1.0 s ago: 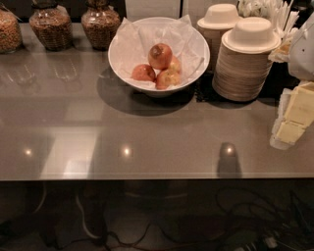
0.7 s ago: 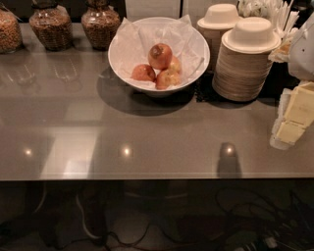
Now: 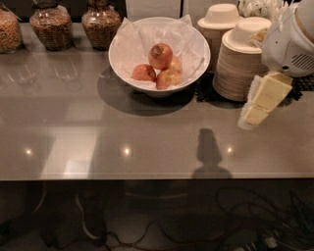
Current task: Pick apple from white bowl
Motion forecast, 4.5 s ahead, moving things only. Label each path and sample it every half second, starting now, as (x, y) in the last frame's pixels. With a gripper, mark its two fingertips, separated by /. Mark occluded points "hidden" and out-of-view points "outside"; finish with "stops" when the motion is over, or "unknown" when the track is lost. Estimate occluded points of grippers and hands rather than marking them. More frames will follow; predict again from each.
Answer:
robot gripper: (245, 126)/(252, 38) (215, 106)/(224, 26) (185, 86)/(196, 15) (171, 81)/(182, 18) (170, 82)/(182, 19) (163, 81)/(179, 22) (158, 77)/(174, 28) (156, 74)/(170, 34) (153, 71)/(165, 40) (153, 70)/(163, 43)

